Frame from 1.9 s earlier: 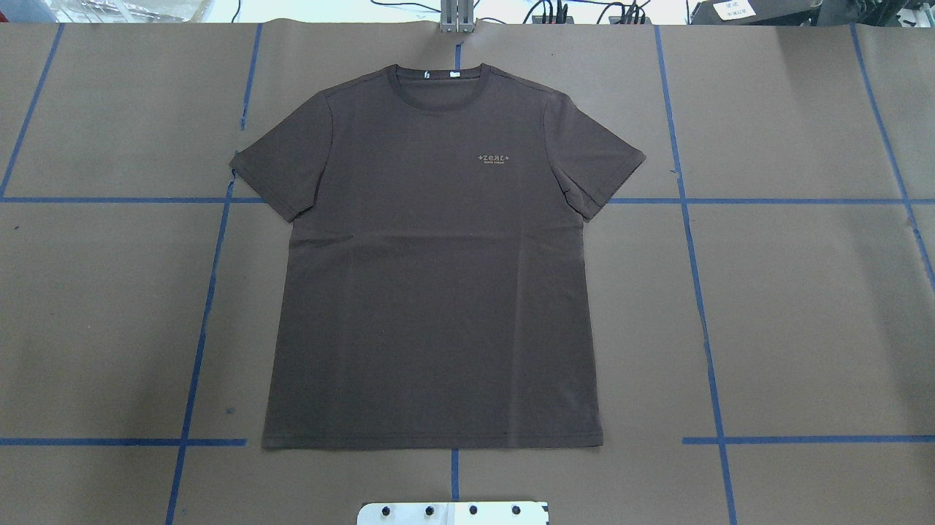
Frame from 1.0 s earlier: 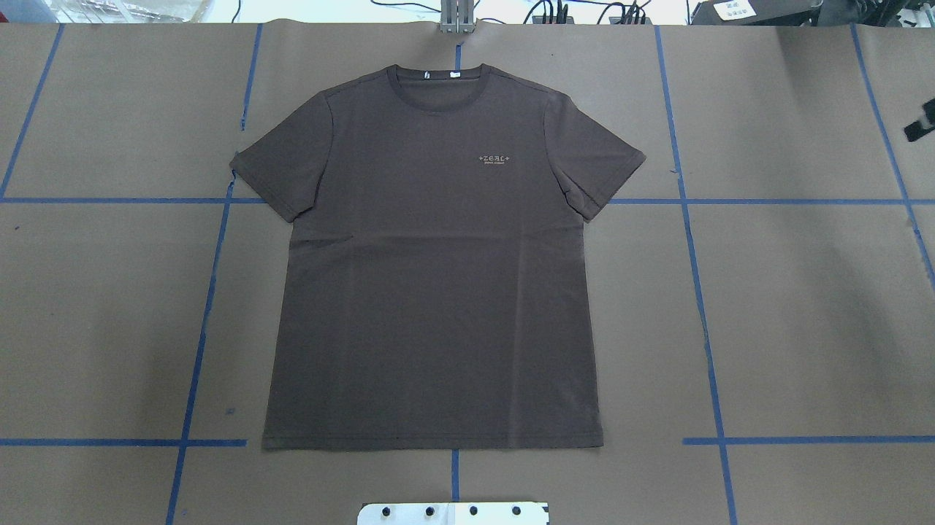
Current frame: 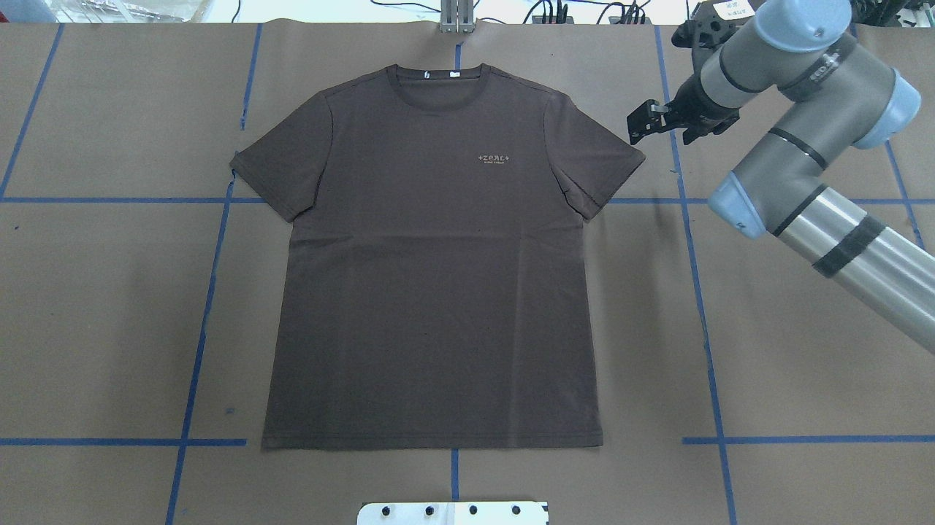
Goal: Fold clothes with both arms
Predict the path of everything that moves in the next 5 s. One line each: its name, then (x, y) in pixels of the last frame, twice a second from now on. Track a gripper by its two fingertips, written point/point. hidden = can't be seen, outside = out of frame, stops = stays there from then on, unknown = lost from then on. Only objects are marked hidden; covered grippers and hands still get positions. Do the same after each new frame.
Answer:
robot's left gripper: outside outside outside outside outside outside outside outside outside outside (61, 79)/(116, 79)
robot's right gripper: (637, 140)/(687, 140) (621, 144)/(668, 140) (615, 150)/(661, 146) (613, 163)/(656, 159) (617, 164)/(647, 161) (624, 155)/(625, 155) (584, 126)/(585, 126) (514, 110)/(515, 109) (492, 118)/(513, 112) (487, 111)/(536, 107) (558, 109)/(614, 111)

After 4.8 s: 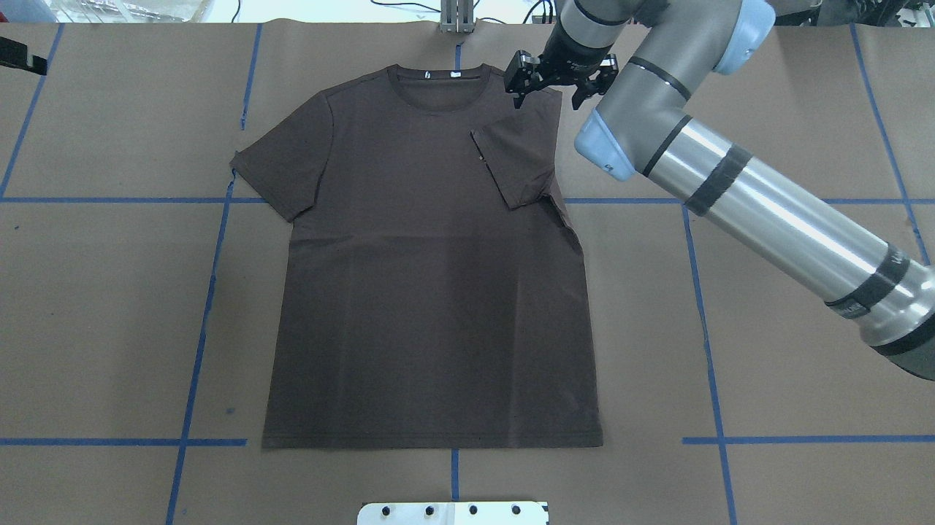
robot's left gripper: outside/(38, 67) (135, 96)/(188, 92) (203, 137)/(252, 129) (213, 152)/(260, 146) (225, 164)/(266, 160) (233, 164)/(263, 161) (254, 160)/(255, 160) (295, 136)/(296, 136) (344, 126)/(345, 126) (382, 137)/(384, 137) (379, 157)/(415, 149)
robot's right gripper: (518, 106)/(571, 107) (595, 115)/(652, 118) (615, 121)/(672, 124) (608, 128)/(665, 130) (606, 130)/(663, 132) (605, 132)/(662, 134) (604, 134)/(661, 135) (604, 137)/(661, 138) (604, 142)/(661, 143) (605, 144)/(661, 145) (604, 150)/(660, 151)

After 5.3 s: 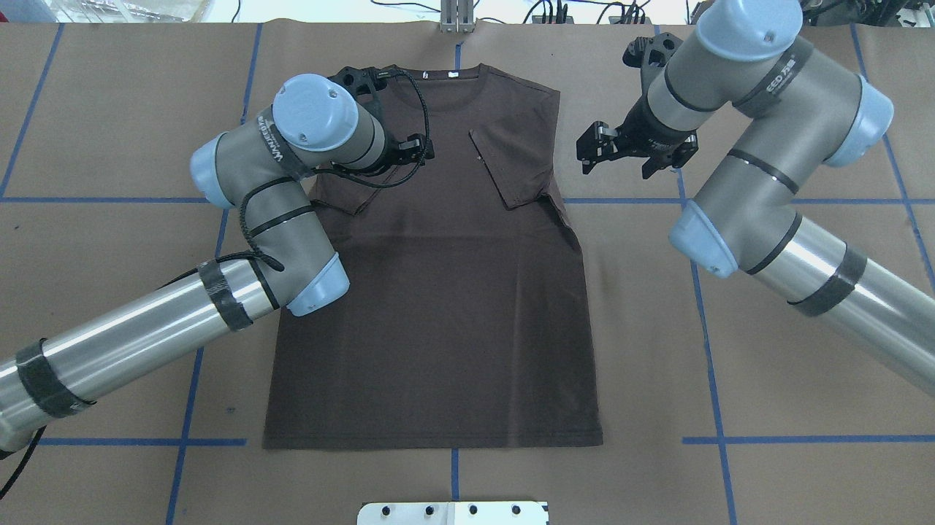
robot's left gripper: (370, 169)/(419, 160) (306, 189)/(360, 188) (293, 192)/(347, 191) (292, 192)/(346, 190) (291, 191)/(346, 190) (291, 191)/(346, 190) (291, 191)/(346, 190) (256, 226)/(311, 222) (242, 340)/(297, 321) (255, 425)/(308, 401) (253, 444)/(306, 420)
robot's right gripper: (588, 172)/(642, 175) (553, 281)/(609, 292) (561, 385)/(618, 397) (569, 422)/(626, 432) (567, 433)/(619, 441) (586, 437)/(595, 439) (590, 437)/(592, 438) (586, 424)/(588, 424) (584, 418)/(586, 418) stops

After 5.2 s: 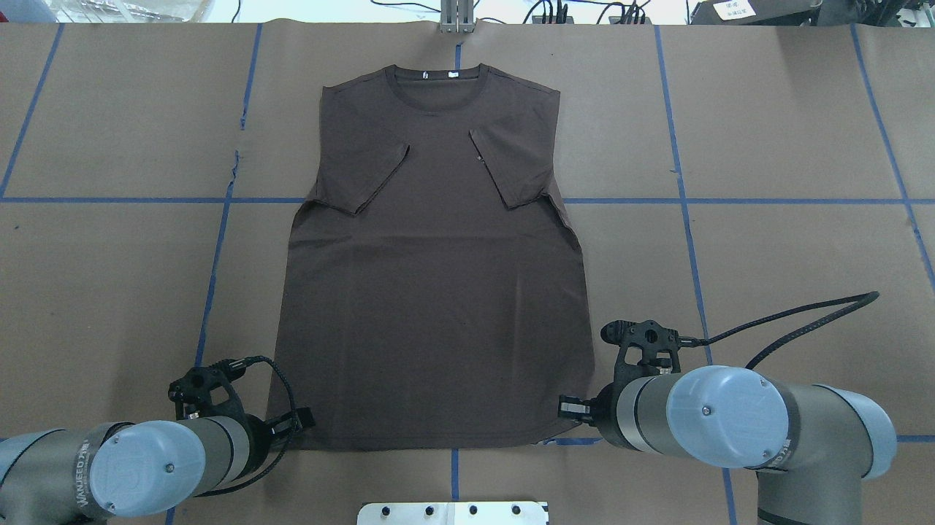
dark brown T-shirt: (434, 265) (433, 267) (432, 271) (430, 294) (433, 329) (434, 322) (431, 291) (429, 264) (427, 237) (426, 225) (425, 223)
robot's left gripper: (253, 445)/(304, 422) (259, 441)/(290, 427) (272, 441)/(274, 440) (268, 469)/(270, 468) outside (274, 487)/(275, 487) (271, 349)/(273, 348) (279, 235)/(281, 235) (265, 189)/(266, 189) (255, 182)/(256, 181) (267, 166)/(268, 166)
robot's right gripper: (581, 414)/(583, 414) (581, 413)/(583, 413) (583, 412)/(584, 412) (605, 422)/(607, 422) (641, 473)/(643, 473) (624, 426)/(626, 426) (601, 277)/(602, 277) (576, 188)/(577, 189) (557, 136)/(558, 136) (560, 121)/(561, 121) (549, 112)/(551, 113)

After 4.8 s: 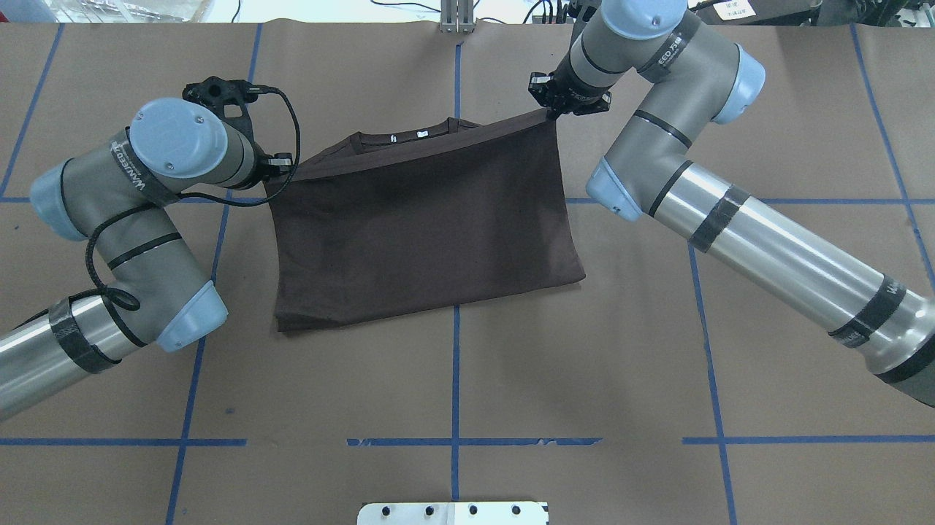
dark brown T-shirt: (425, 223) (425, 223) (425, 225) (425, 226) (425, 226) (425, 226) (425, 226) (426, 226) (452, 241) (507, 293) (549, 334)
robot's left gripper: (263, 174)/(264, 174) (266, 163)/(268, 162) (267, 161)/(269, 160) (262, 157)/(289, 154) (254, 150)/(310, 145) (257, 150)/(313, 144) (258, 148)/(316, 142) (260, 146)/(318, 140) (264, 145)/(322, 138) (268, 149)/(326, 142) (277, 163)/(335, 155)
robot's right gripper: (553, 115)/(554, 115) (550, 113)/(551, 114) (544, 114)/(546, 114) (530, 120)/(560, 128) (534, 172)/(583, 182) (542, 237)/(592, 243) (548, 262)/(594, 266) (565, 266)/(575, 267) (613, 288)/(614, 288) (677, 416)/(679, 416) (646, 514)/(675, 514)

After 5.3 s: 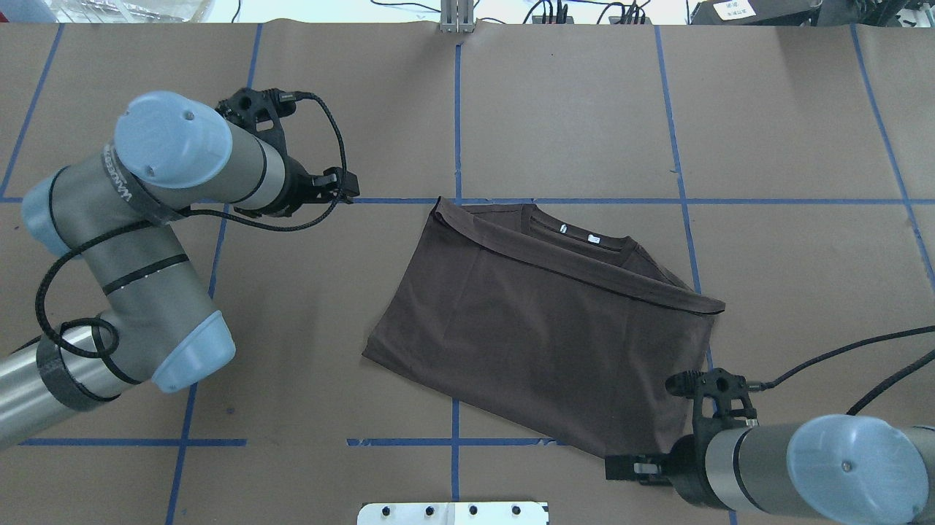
dark brown T-shirt: (549, 334) (549, 334) (549, 334) (549, 334) (549, 334) (537, 329) (502, 311) (473, 278) (453, 248) stops
robot's left gripper: (293, 212)/(349, 200) (332, 346)/(382, 319) (347, 368)/(394, 340) (355, 364)/(389, 344) (370, 355)/(377, 351) (368, 338)/(368, 338) (331, 262)/(332, 262) (340, 154)/(341, 154) (380, 109)/(382, 109) (350, 96)/(383, 87) (306, 112)/(357, 101)
robot's right gripper: (611, 470)/(664, 472) (582, 379)/(641, 390) (583, 363)/(641, 376) (584, 361)/(642, 373) (585, 360)/(643, 373) (586, 360)/(644, 373) (587, 358)/(645, 371) (581, 355)/(639, 368) (577, 352)/(635, 366) (576, 345)/(633, 359) (531, 329)/(591, 340)

